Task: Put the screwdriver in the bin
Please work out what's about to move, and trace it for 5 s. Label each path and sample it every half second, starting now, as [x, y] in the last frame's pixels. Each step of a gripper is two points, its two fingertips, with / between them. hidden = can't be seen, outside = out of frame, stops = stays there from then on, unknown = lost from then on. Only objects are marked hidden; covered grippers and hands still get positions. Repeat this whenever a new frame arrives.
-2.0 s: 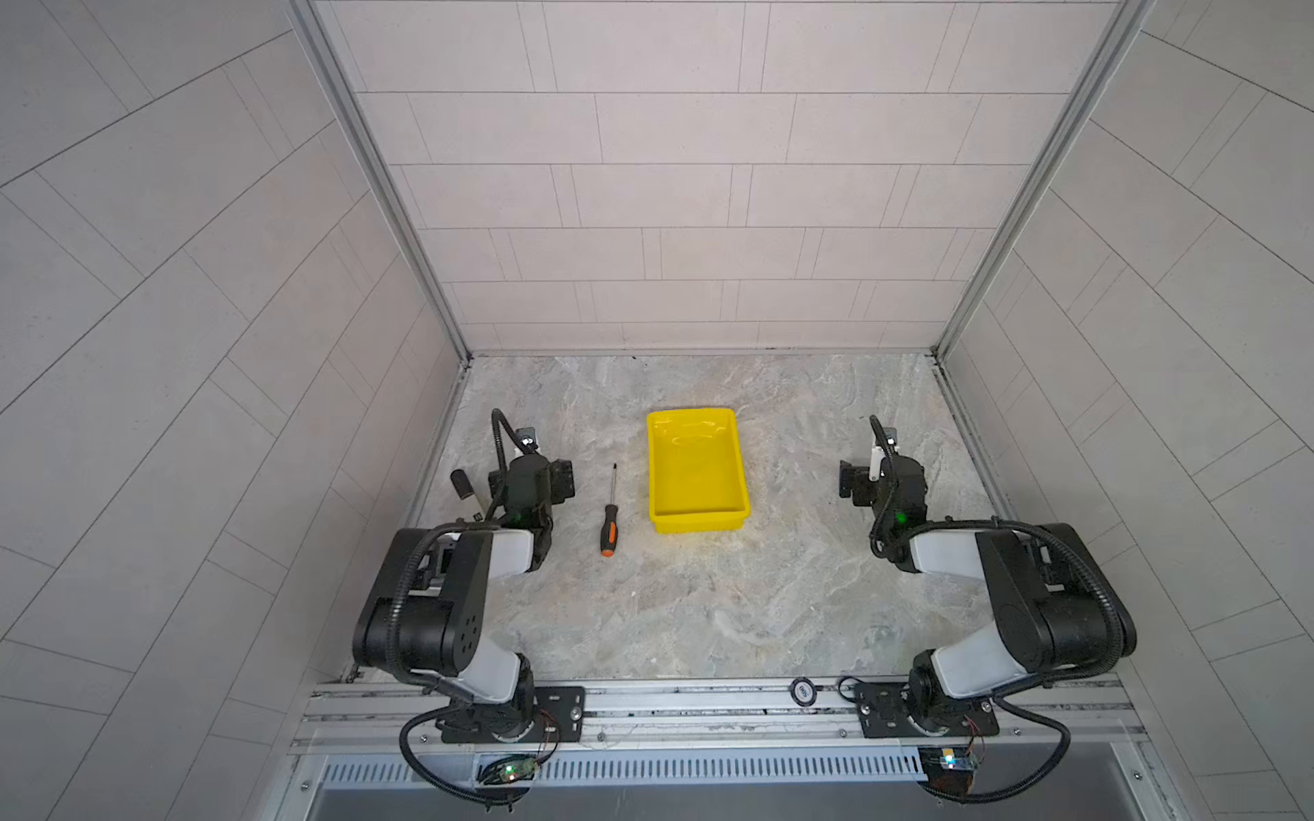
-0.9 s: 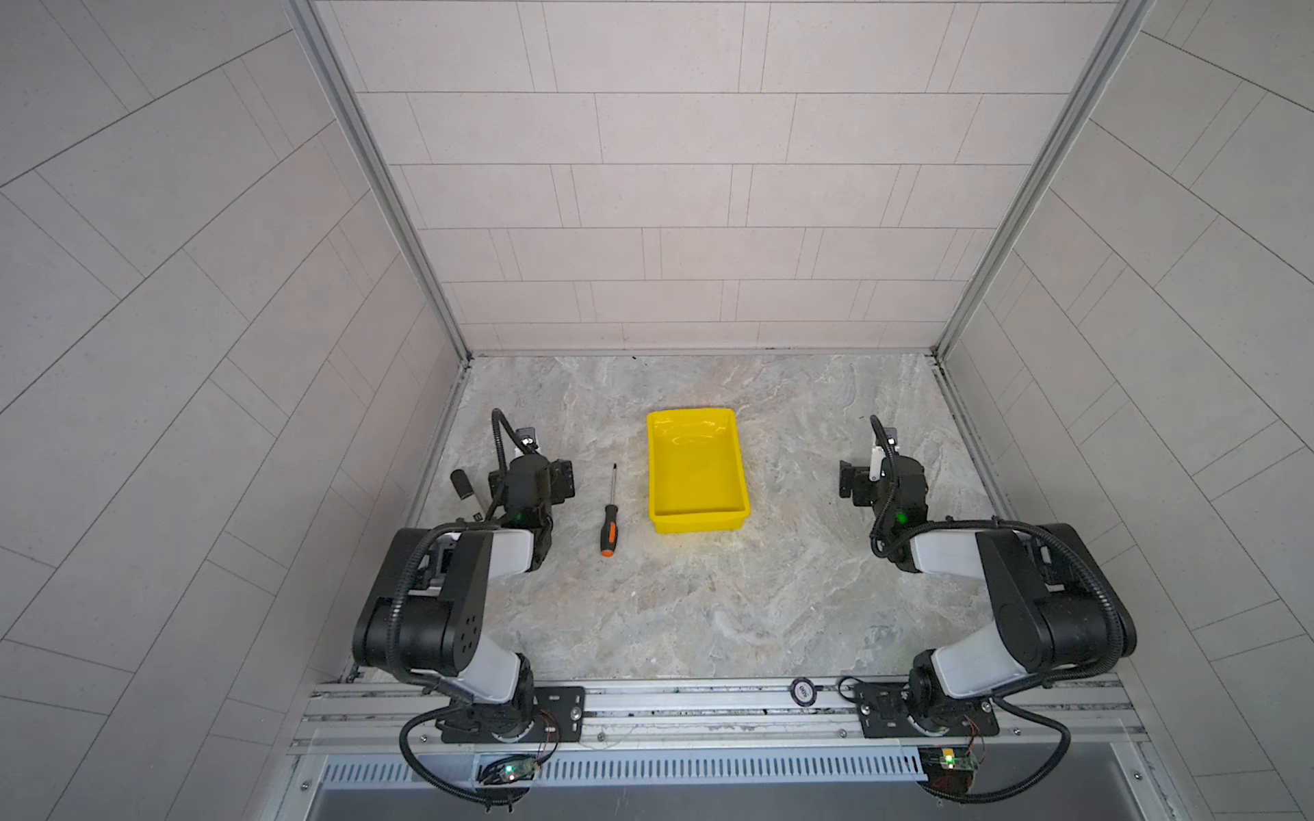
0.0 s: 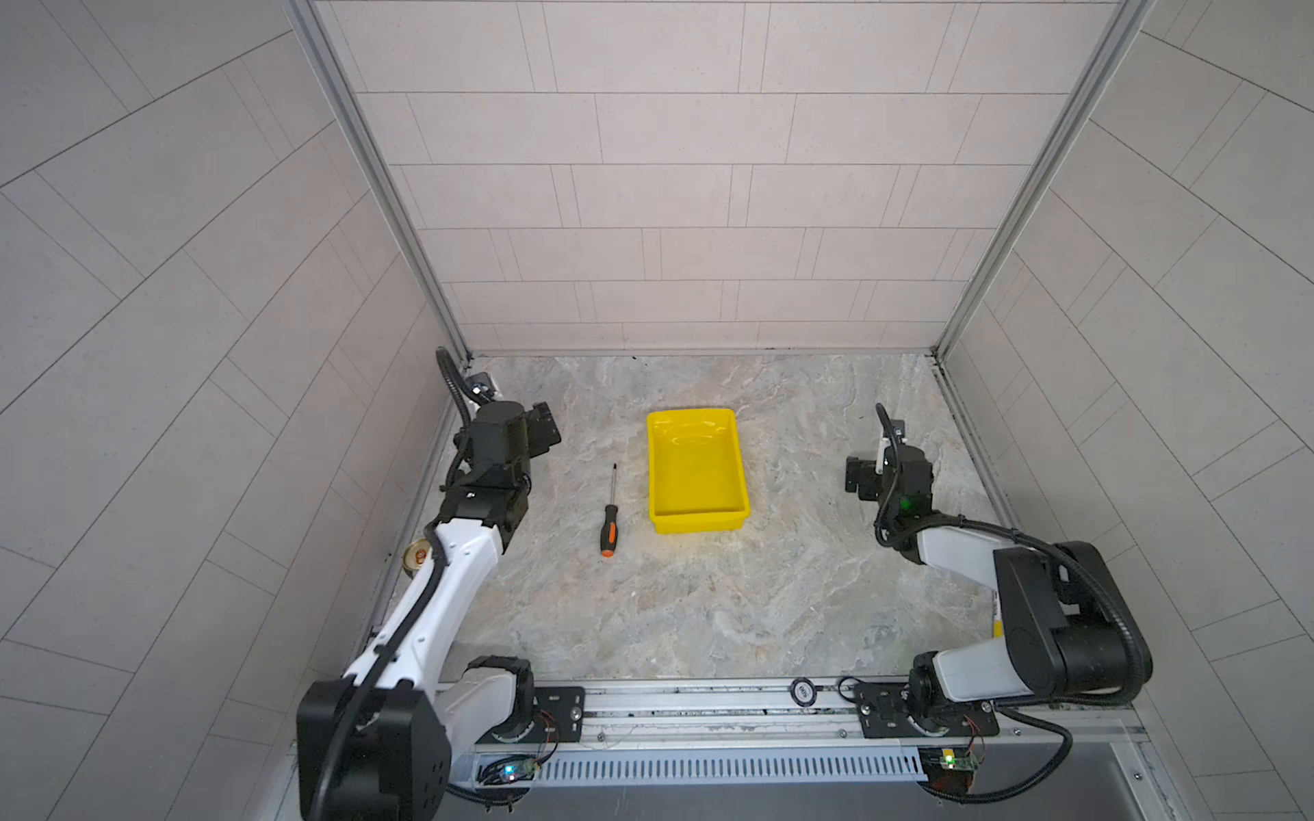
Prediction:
black and orange screwdriver: [610, 517] [610, 517] [610, 517] [610, 517] [610, 517] [610, 517] [607, 515] [599, 509] [612, 480] [686, 454] [702, 456]
left gripper: [495, 452]/[552, 437] [552, 509]/[608, 507] [583, 527]/[626, 529] [590, 528]/[628, 530] [596, 527]/[624, 531] [599, 527]/[618, 529] [597, 525]/[615, 527] [589, 519]/[608, 521] [602, 493]/[620, 495] [673, 466]/[692, 468] [690, 468]/[708, 470]
right gripper: [848, 482]/[895, 488] [844, 458]/[887, 468] [826, 465]/[853, 484] [823, 472]/[848, 491] [829, 475]/[853, 494] [836, 476]/[858, 495] [837, 476]/[860, 495] [831, 476]/[856, 495] [821, 476]/[848, 495] [815, 478]/[844, 495] [825, 481]/[853, 504]

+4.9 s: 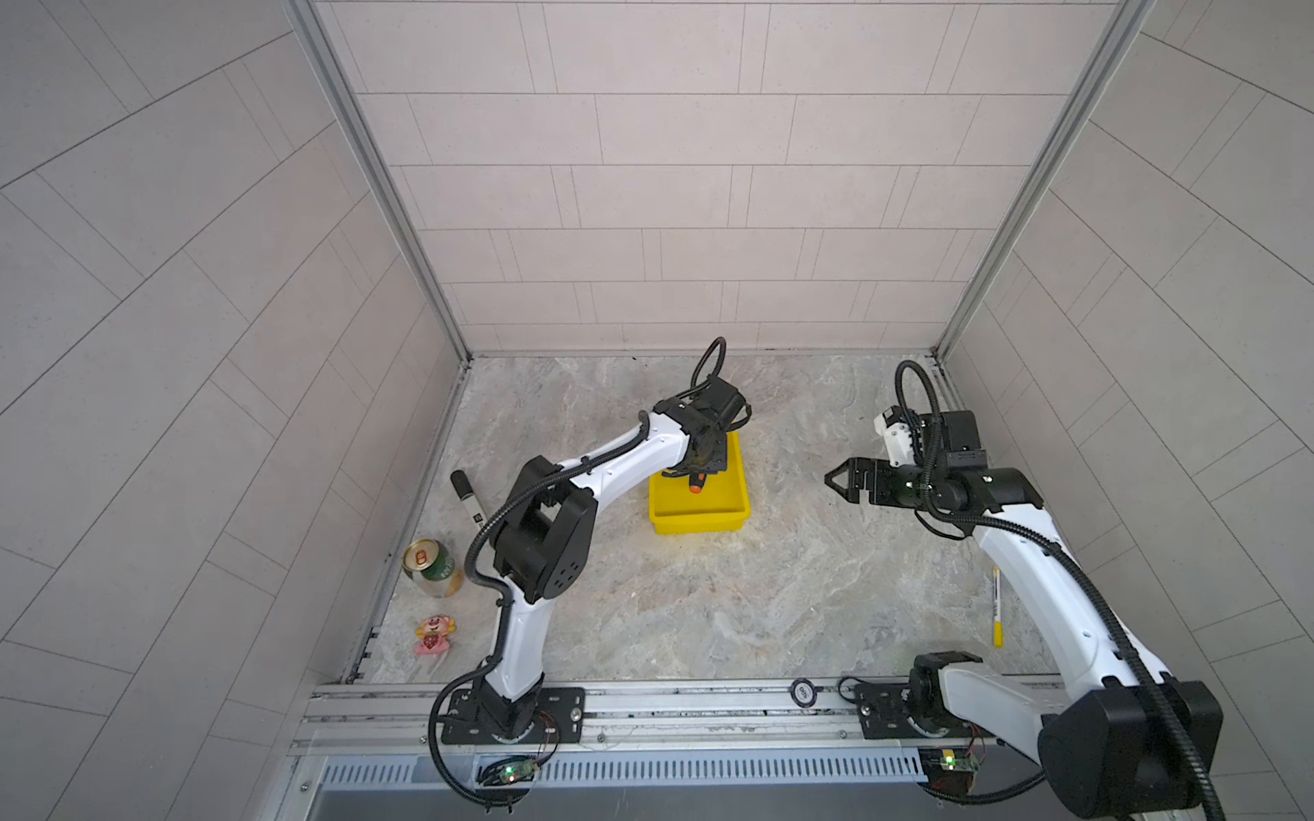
black and orange screwdriver: [702, 454] [702, 466] [702, 473] stops
left gripper: [690, 466]/[708, 468] [690, 476]/[706, 480] [688, 484]/[705, 488] [688, 486]/[704, 491] [682, 485]/[709, 492] [679, 467]/[720, 475] [643, 439]/[694, 445] [538, 454]/[595, 456] [510, 483]/[566, 481] [517, 486]/[573, 486] [526, 488]/[579, 488]
right gripper: [823, 478]/[852, 501] [834, 493]/[858, 515] [838, 493]/[863, 515] [840, 493]/[864, 515] [840, 493]/[864, 515] [840, 493]/[864, 515] [840, 493]/[864, 515] [843, 491]/[866, 517] [854, 463]/[873, 488] [840, 460]/[871, 480] [850, 486]/[895, 495]

